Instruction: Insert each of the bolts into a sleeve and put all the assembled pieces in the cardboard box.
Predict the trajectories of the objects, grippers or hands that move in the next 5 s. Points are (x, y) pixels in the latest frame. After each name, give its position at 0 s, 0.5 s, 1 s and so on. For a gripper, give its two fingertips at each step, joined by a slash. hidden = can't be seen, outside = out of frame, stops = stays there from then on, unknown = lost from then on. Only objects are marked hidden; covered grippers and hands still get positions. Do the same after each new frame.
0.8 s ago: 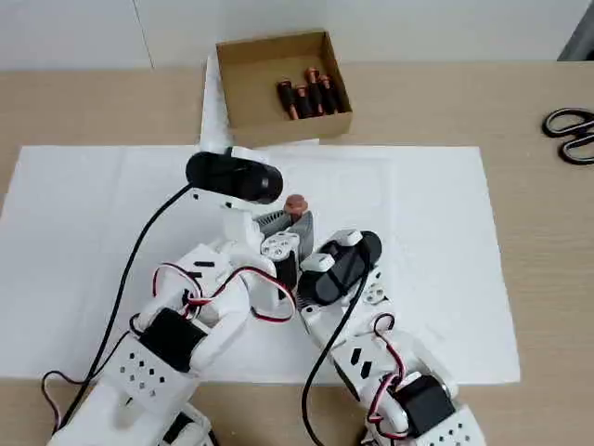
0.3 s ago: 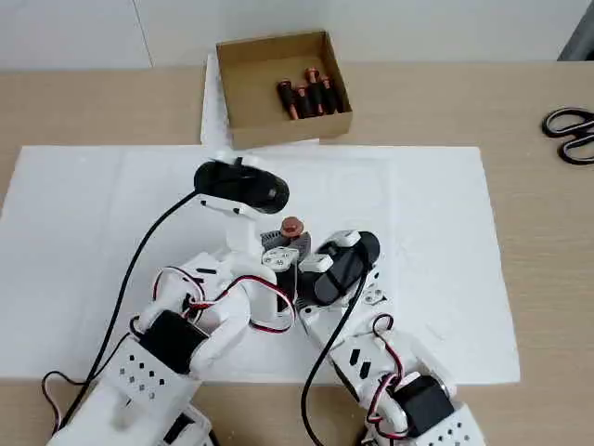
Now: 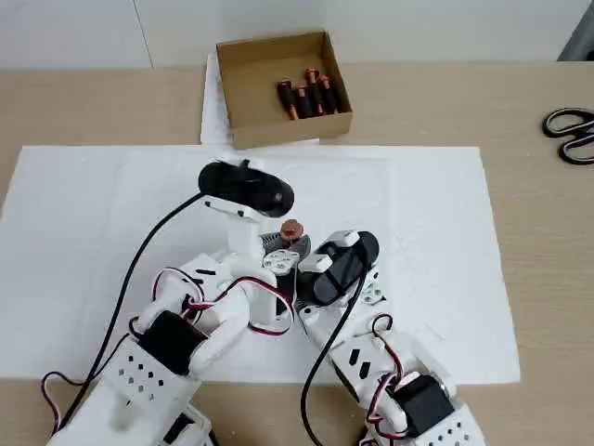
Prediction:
copper bolt: (292, 236) (303, 256) (322, 251) (333, 247) hidden hidden hidden hidden hidden hidden (276, 114)
left gripper: (286, 237)/(306, 237) (280, 244)/(305, 255) (191, 254)/(214, 259) (134, 264)/(157, 266) (128, 270)/(153, 273) (129, 269)/(153, 272) (127, 267)/(152, 270) (124, 261)/(150, 263) (115, 242)/(146, 239) (106, 223)/(142, 214) (110, 219)/(145, 209)
right gripper: (295, 267)/(313, 257) (297, 266)/(315, 256) (314, 261)/(333, 252) (321, 204)/(339, 196) (300, 113)/(318, 106) (274, 96)/(293, 89) (265, 94)/(287, 85) (266, 101)/(293, 91) (308, 147)/(341, 139) (350, 193)/(389, 187) (376, 229)/(420, 225)

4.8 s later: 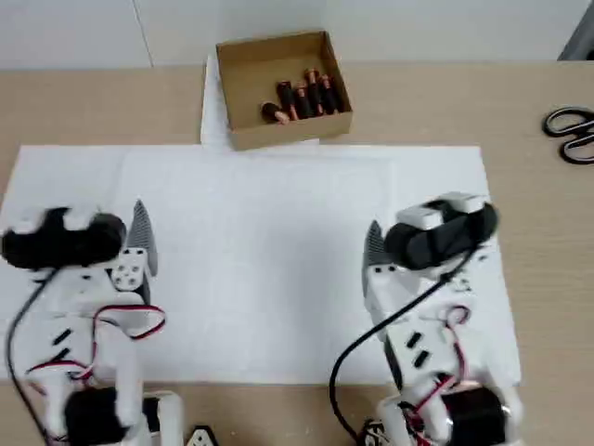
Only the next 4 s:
left gripper: (100, 212)/(139, 200) (124, 230)/(154, 224) (147, 249)/(169, 248) (152, 253)/(172, 253) stops
right gripper: (375, 220)/(418, 216) (378, 241)/(423, 239) (382, 262)/(429, 263) (382, 267)/(430, 268) stops

